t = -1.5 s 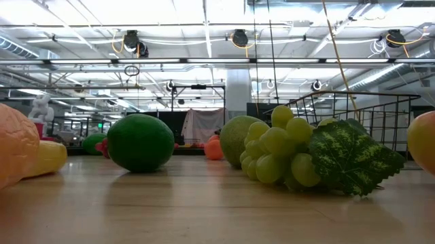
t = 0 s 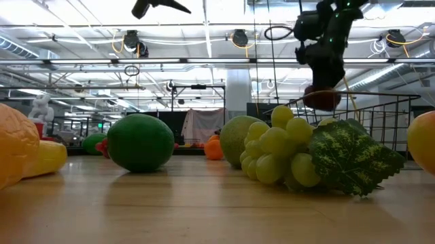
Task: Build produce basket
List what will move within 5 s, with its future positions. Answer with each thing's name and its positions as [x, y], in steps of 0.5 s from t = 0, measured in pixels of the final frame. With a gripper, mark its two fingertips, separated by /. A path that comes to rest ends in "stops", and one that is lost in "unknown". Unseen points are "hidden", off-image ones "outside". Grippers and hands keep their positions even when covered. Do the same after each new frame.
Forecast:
red apple: [322, 98] [338, 115] [354, 133] [361, 140] stops
robot's left gripper: [192, 13]/outside [198, 7]/outside [144, 18]/outside [37, 61]/[44, 52] outside/[15, 87] [0, 142]/[33, 130] [4, 161]/[27, 152] [8, 173]/[24, 166] [10, 178]/[14, 175] [8, 168]/[8, 168] [41, 103]/[41, 103]
robot's right gripper: [314, 94]/[321, 98] [309, 102]/[319, 102] [297, 51]/[319, 68] outside/[279, 29] [258, 0]/[275, 34] [267, 10]/[276, 39] [283, 7]/[283, 41] [282, 9]/[283, 41] [274, 12]/[281, 42] outside/[268, 29] outside/[269, 30]

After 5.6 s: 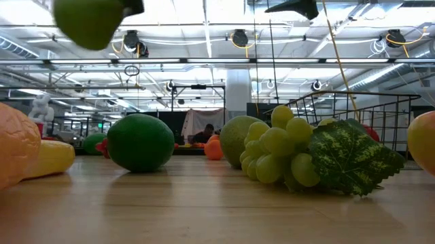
green pear: [88, 16] [148, 0] hidden hidden hidden hidden hidden hidden hidden hidden hidden
robot's left gripper: [136, 7]/[136, 7] outside outside outside outside outside outside outside outside outside outside
robot's right gripper: outside/[265, 12] outside/[269, 14] outside/[286, 16] outside/[303, 11] outside/[303, 10] outside/[296, 14] outside/[279, 13] outside/[253, 5] outside outside outside

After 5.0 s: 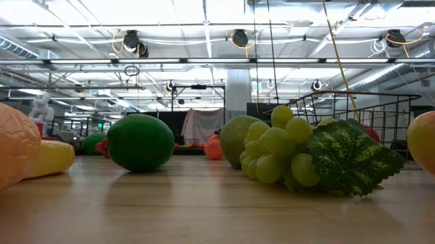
green pear: hidden hidden hidden hidden hidden hidden hidden [288, 19] [311, 72] [313, 112] [312, 124]
robot's left gripper: outside outside outside outside outside outside outside [223, 1]/outside [213, 10]/outside [214, 8]/outside [215, 6]/outside
robot's right gripper: outside outside outside outside outside outside outside [277, 6]/[279, 23] [293, 63]/[302, 72] [299, 106]/[308, 112] [295, 109]/[309, 116]

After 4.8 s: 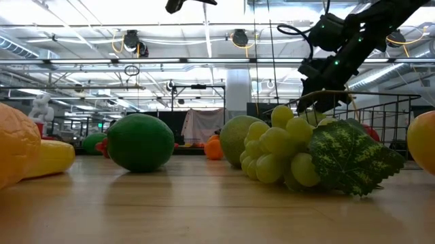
robot's left gripper: [216, 4]/outside [211, 26]/[221, 12] [204, 70]/[220, 53] [202, 76]/[224, 52] [176, 12]/outside [122, 4]/outside outside outside outside [116, 1]/outside [116, 2]/outside
robot's right gripper: [297, 111]/[308, 117] [294, 85]/[307, 99] [303, 40]/[309, 65] outside/[297, 18] outside/[257, 28] [195, 25]/[220, 56] [197, 88]/[231, 108] [212, 119]/[246, 131] [218, 138]/[251, 149] [220, 142]/[251, 152] [232, 158]/[260, 166]

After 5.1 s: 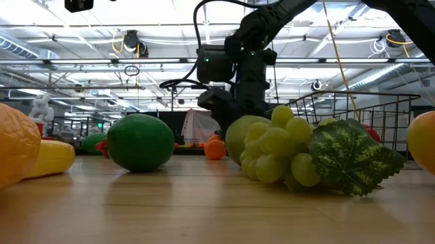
green pear: [251, 141] [265, 140] [266, 140] [271, 141] [275, 141] [279, 141] [263, 115] [252, 78] [256, 33] [276, 9] hidden
robot's left gripper: [116, 2]/outside [116, 2]/outside [116, 2]/outside [116, 2]/outside [116, 2]/outside [116, 2]/outside [116, 3]/outside [118, 7]/outside [130, 18]/[134, 10] [169, 8]/outside [191, 15]/[196, 6]
robot's right gripper: [233, 158]/[257, 165] [229, 147]/[241, 152] [224, 143]/[231, 146] [226, 147]/[242, 153] [238, 160]/[251, 164] [250, 165]/[251, 166] [229, 137]/[229, 137] [217, 83]/[218, 83] [230, 35]/[230, 35] [250, 0]/[250, 0] outside

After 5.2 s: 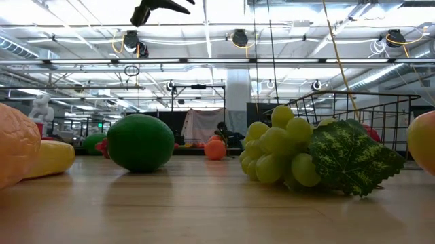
red apple: [361, 140] [361, 140] [361, 140] [361, 140] [361, 140] [361, 140] [361, 140] [361, 140] [361, 140] [361, 140] [379, 138]
green pear: hidden hidden hidden hidden hidden hidden hidden [310, 56] [312, 77] [314, 114] hidden
robot's left gripper: [191, 13]/[195, 5] [188, 8]/outside outside outside outside [170, 12]/[173, 5] [182, 20]/[186, 13] [183, 17]/[187, 9] [181, 15]/[185, 7] [181, 10]/[185, 2] [186, 3]/outside
robot's right gripper: outside outside outside outside outside outside outside [286, 18]/[286, 18] [289, 81]/[289, 81] [299, 98]/[300, 98] [307, 115]/[308, 114]

